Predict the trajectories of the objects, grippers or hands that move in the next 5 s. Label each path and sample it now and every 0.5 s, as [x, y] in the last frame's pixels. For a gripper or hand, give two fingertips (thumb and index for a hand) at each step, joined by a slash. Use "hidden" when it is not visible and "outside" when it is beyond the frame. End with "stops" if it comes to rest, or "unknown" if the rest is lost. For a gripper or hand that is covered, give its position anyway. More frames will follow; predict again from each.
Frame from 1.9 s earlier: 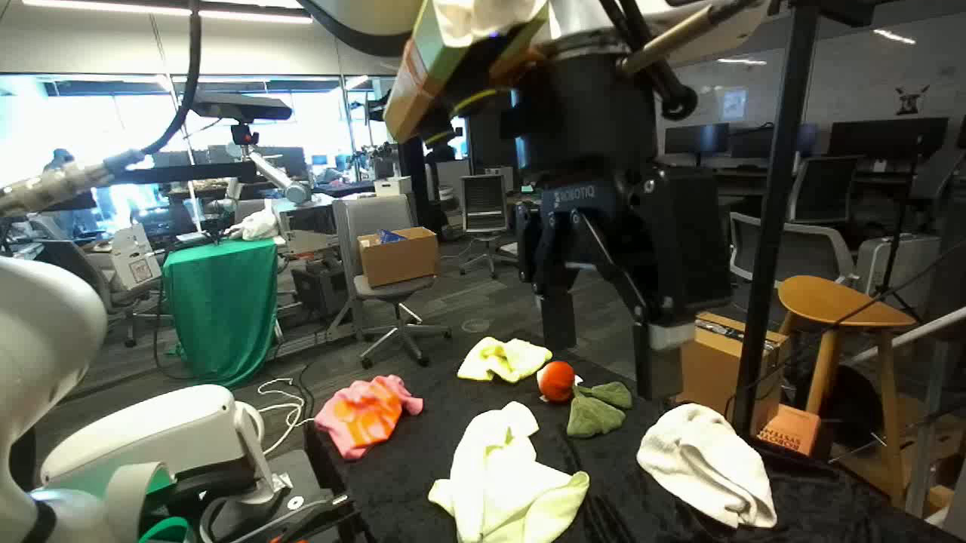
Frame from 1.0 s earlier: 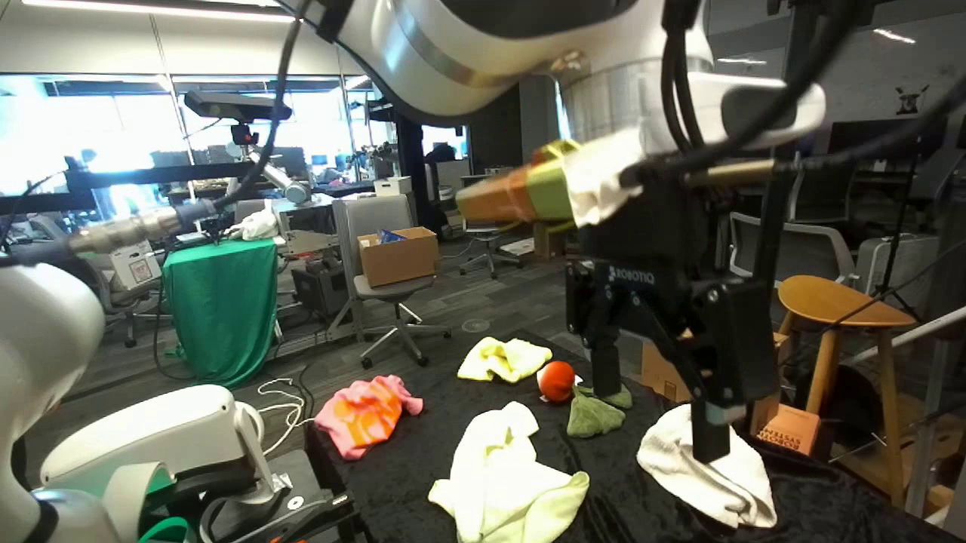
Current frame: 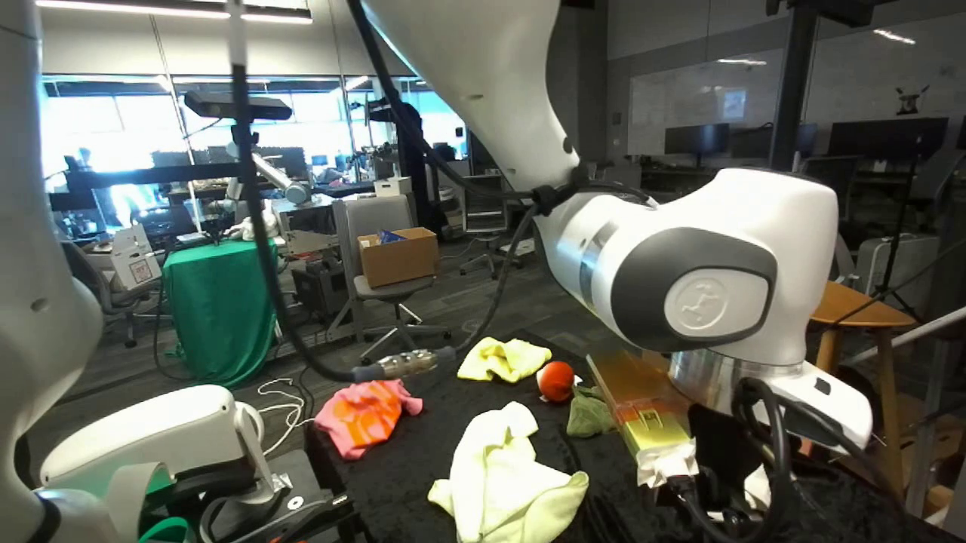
white rope: hidden hidden hidden hidden hidden hidden hidden hidden hidden [719, 508] [698, 454]
gripper: outside/[666, 509] outside/[704, 521] outside outside outside outside outside outside outside [800, 527]/[795, 516] [778, 425]/[770, 417]

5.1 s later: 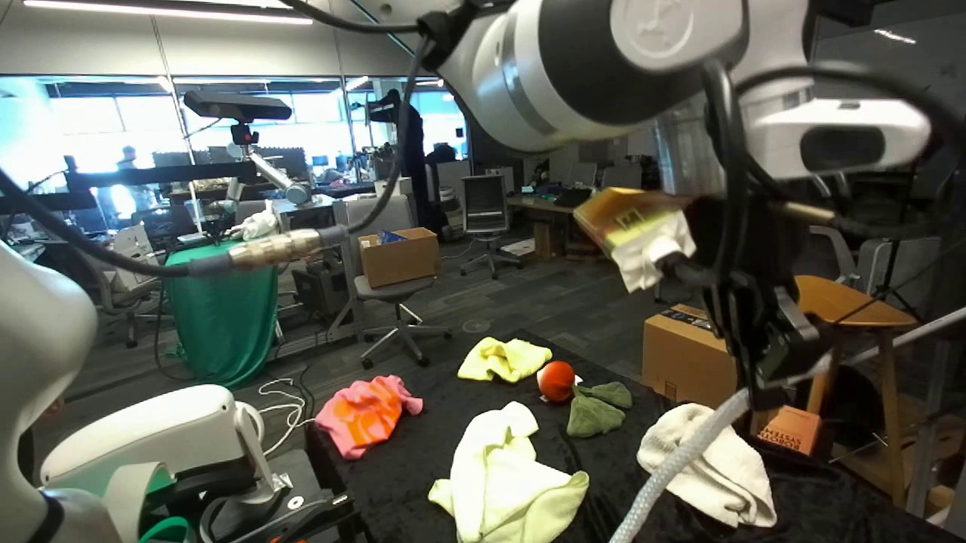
white rope: [694, 443] [587, 362] [521, 370] [479, 381] [438, 393] [408, 400] [407, 406] [415, 427] [442, 422] [480, 424] [492, 455]
hand on the right: outside outside [21, 152]/[32, 158] [39, 148]/[51, 153] [57, 143]/[70, 147] [71, 140]/[86, 145] outside [127, 234]/[142, 232] [112, 247]/[128, 246] [66, 283]/[83, 283] outside
hand on the left: [62, 401]/[54, 413] [67, 398]/[57, 409] [69, 392]/[59, 406] [70, 388]/[60, 402] [71, 384]/[61, 399] stops
gripper: [770, 406]/[761, 398] [663, 261]/[656, 258] [561, 193]/[555, 194] [468, 198]/[463, 199] [413, 209]/[408, 211] [383, 201]/[378, 202] [393, 210]/[389, 210] [445, 266]/[443, 266] [508, 295]/[506, 294] [580, 323]/[579, 321] [579, 417]/[577, 415]

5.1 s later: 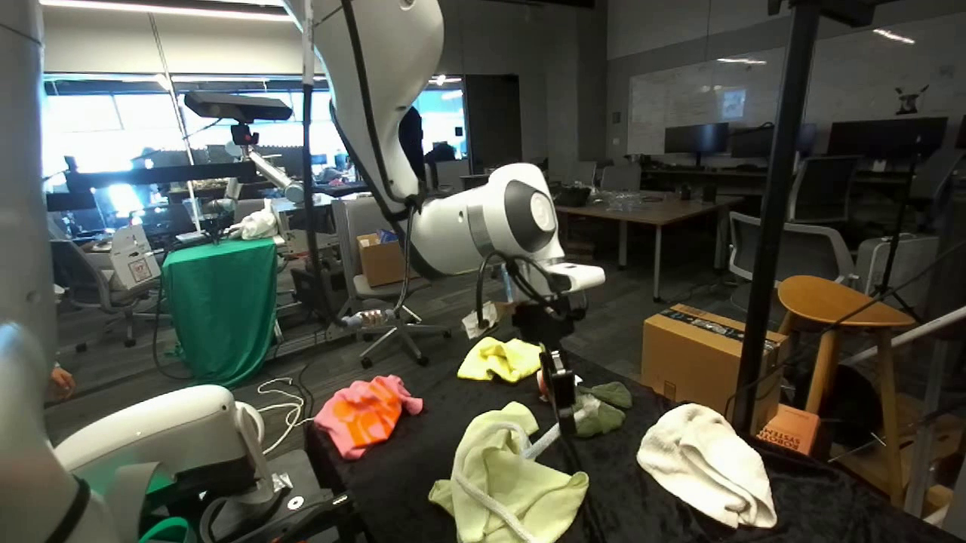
white rope: [494, 460] [488, 475] [487, 480] stops
hand on the right: outside [54, 318]/[68, 323] [59, 306]/[73, 310] [65, 287]/[82, 291] [76, 277]/[96, 282] [102, 293]/[128, 298] [128, 308]/[160, 314] [134, 333]/[173, 337] [126, 356]/[167, 357] [122, 369]/[165, 370] [115, 372]/[157, 374]
hand on the left: [71, 382]/[63, 395] [69, 383]/[62, 395] [71, 381]/[65, 394] [75, 379]/[69, 393] [83, 376]/[77, 391] [100, 374]/[93, 388] [116, 371]/[109, 385] [121, 374]/[114, 384] [117, 365]/[112, 376] [116, 361]/[112, 373] outside
gripper: [571, 430]/[570, 427] [517, 483]/[515, 481] [516, 498]/[510, 494] [527, 479]/[511, 468] [547, 430]/[528, 420] [608, 385]/[577, 378] [659, 324]/[614, 326] [665, 352]/[617, 350] [684, 391]/[632, 383] [707, 412]/[651, 398] [707, 431]/[652, 415]

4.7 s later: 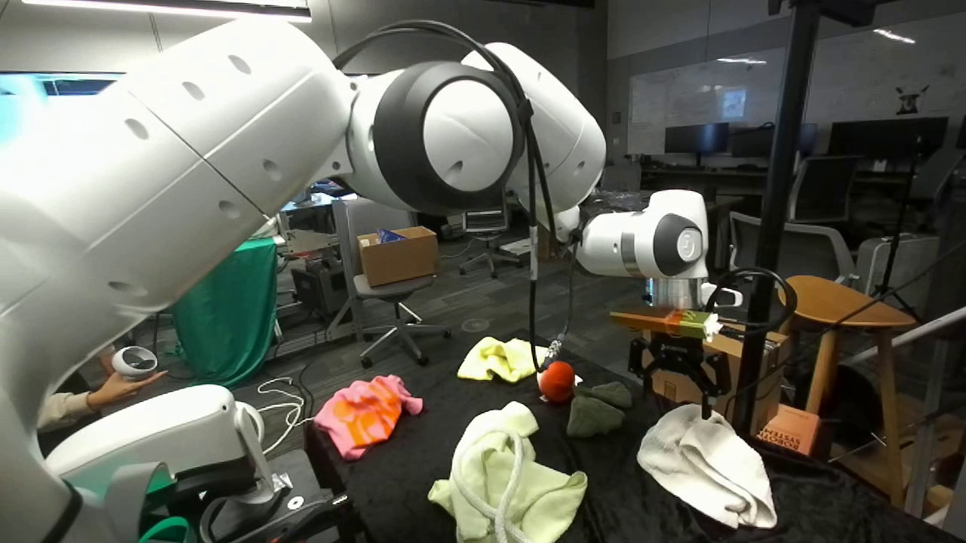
white towel: [708, 465] [708, 466] [708, 467] [708, 468] [708, 460] [691, 438] [634, 419] [551, 413] [513, 430] [513, 462] [513, 462]
hand on the right: [121, 373]/[165, 374] [113, 372]/[153, 374] [105, 371]/[142, 374] [98, 371]/[133, 374] outside outside outside [70, 271]/[93, 272] [82, 282]/[115, 282] [82, 280]/[119, 281] [107, 287]/[141, 284]
hand on the left: [116, 360]/[112, 373] outside outside outside [131, 370]/[123, 384] [135, 373]/[127, 388] [136, 373]/[128, 388] [136, 371]/[128, 385] [133, 370]/[125, 385] stops
gripper: [707, 417]/[652, 402] [709, 439]/[654, 423] [715, 452]/[660, 434] [703, 455]/[674, 446] [701, 438]/[692, 436] [692, 407]/[683, 406] [635, 381]/[626, 380] [549, 380]/[541, 380] [507, 397]/[500, 396] [515, 400]/[486, 396] [535, 376]/[494, 371]

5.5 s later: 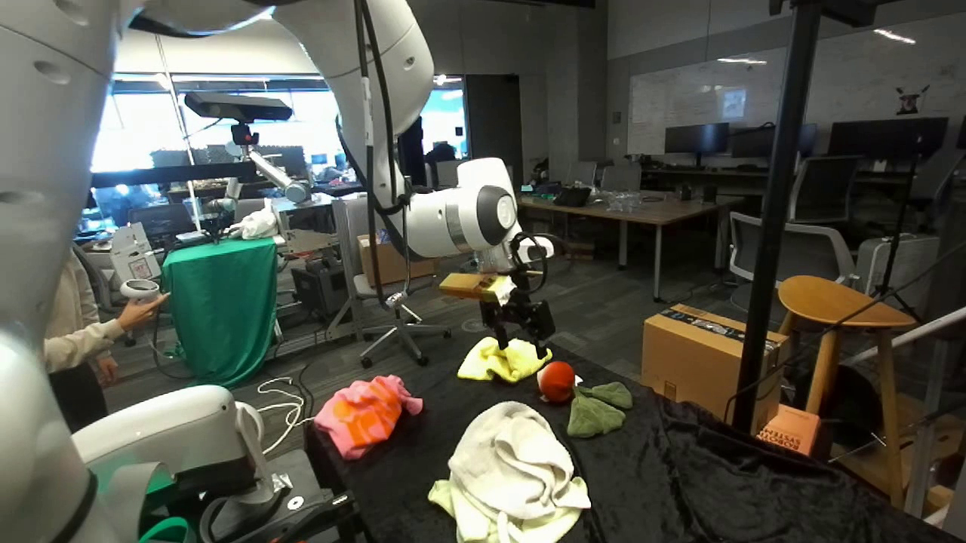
red plush vegetable with green leaves: [583, 400] [583, 400] [583, 400] [583, 400] [583, 400] [584, 401] [587, 403] [582, 397] [578, 393] [562, 410] [552, 435]
hand on the right: [136, 300]/[168, 296] [142, 308]/[173, 299] [149, 315]/[179, 307] [153, 322]/[184, 316] [154, 329]/[186, 324] [150, 325]/[176, 323] [145, 315]/[171, 315] [122, 294]/[143, 295] [100, 275]/[117, 275] [82, 286]/[106, 288] [82, 314]/[112, 317]
gripper: [542, 355]/[506, 347] [545, 364]/[512, 354] [549, 364]/[519, 351] [565, 369]/[535, 355] [578, 378]/[547, 366] [576, 389]/[551, 379] [570, 388]/[561, 384] [561, 380]/[555, 378] [562, 374]/[556, 373] [548, 385]/[542, 384] [532, 409]/[526, 407]

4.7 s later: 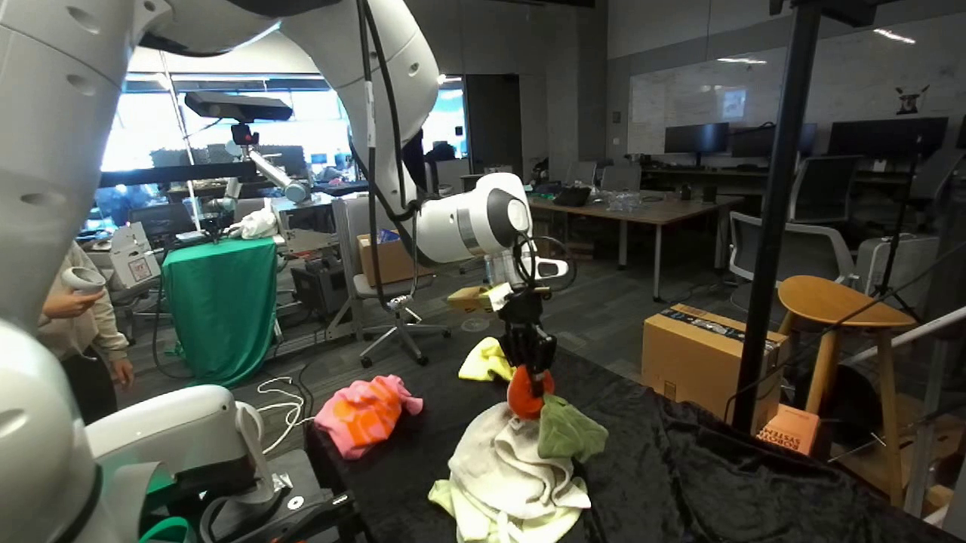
red plush vegetable with green leaves: [555, 416] [551, 443] [549, 465] stops
hand on the right: [75, 291]/[103, 294] [84, 323]/[116, 326] [82, 326]/[112, 330] [83, 312]/[117, 316] [87, 295]/[123, 299] [102, 274]/[138, 277] [142, 271]/[174, 271] [160, 279]/[190, 276] [167, 287]/[196, 280] [173, 290]/[197, 282] [177, 292]/[196, 285]
hand on the left: [136, 371]/[128, 386] [133, 371]/[125, 386] [133, 373]/[125, 388] [133, 373]/[125, 388] [133, 373]/[125, 388] [130, 373]/[123, 388] [119, 376]/[113, 392] [107, 378]/[101, 395] outside outside outside
gripper: [539, 394]/[532, 392] [532, 419]/[526, 417] [529, 446]/[523, 443] [533, 446]/[519, 437] [540, 439]/[509, 423] [533, 404]/[501, 392] [523, 362]/[489, 356] [514, 331]/[480, 331] [514, 337]/[481, 334] stops

